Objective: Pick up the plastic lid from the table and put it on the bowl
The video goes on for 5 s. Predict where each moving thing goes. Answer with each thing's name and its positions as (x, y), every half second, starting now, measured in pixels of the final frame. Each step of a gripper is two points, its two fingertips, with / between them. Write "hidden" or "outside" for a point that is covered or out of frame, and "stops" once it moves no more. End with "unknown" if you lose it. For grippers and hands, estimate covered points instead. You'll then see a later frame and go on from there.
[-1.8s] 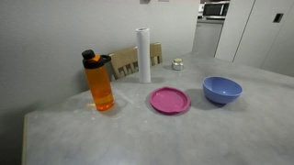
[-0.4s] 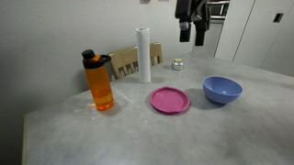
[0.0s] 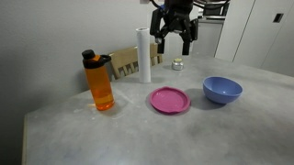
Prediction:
pink plastic lid: (170, 100) (170, 100) (170, 100) (170, 100) (170, 100) (170, 100) (170, 100) (171, 101) (171, 101) (173, 101) (176, 101)
gripper: (184, 55)/(161, 54) (181, 78)/(159, 79) (180, 76)/(158, 77) (175, 86)/(151, 89) (175, 89)/(155, 96) (170, 93)/(152, 99) (169, 96)/(151, 102) (167, 94)/(149, 100) (169, 93)/(151, 99) (171, 92)/(153, 97) (175, 93)/(157, 98)

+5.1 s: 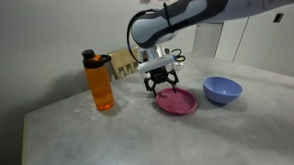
pink plastic lid: (176, 101) (177, 99) (177, 97) (173, 95) (176, 92) (188, 86) (202, 77) (209, 74) (213, 75) (215, 79) (219, 83)
gripper: (174, 93)/(158, 98) (172, 95)/(164, 97) (166, 95)/(164, 96) (158, 93)/(156, 93) (157, 89)/(155, 89) (169, 82)/(167, 83) (182, 75)/(180, 77) (189, 71)/(187, 72) (192, 72)/(190, 73) (194, 76)/(192, 77) (196, 80)/(194, 81)

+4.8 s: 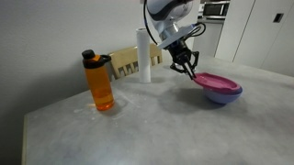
pink plastic lid: (217, 82) (221, 84) (225, 85) (229, 86) (231, 86) (232, 85) (233, 85) (233, 85) (230, 84) (229, 85) (227, 85)
gripper: (195, 79)/(193, 80) (202, 80)/(200, 81) (210, 81)/(207, 82) (208, 82)/(206, 83) (210, 76)/(208, 77) (210, 79)/(208, 80) (212, 80)/(210, 81) (212, 78)/(209, 79) (209, 79)/(206, 80) (208, 83)/(206, 84) (206, 82)/(204, 83)

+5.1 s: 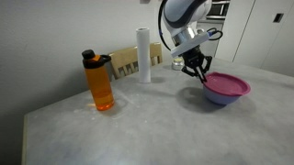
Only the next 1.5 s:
gripper: (206, 82)/(203, 83) (208, 80)/(196, 85) (204, 67)/(181, 74) (199, 54)/(177, 59)

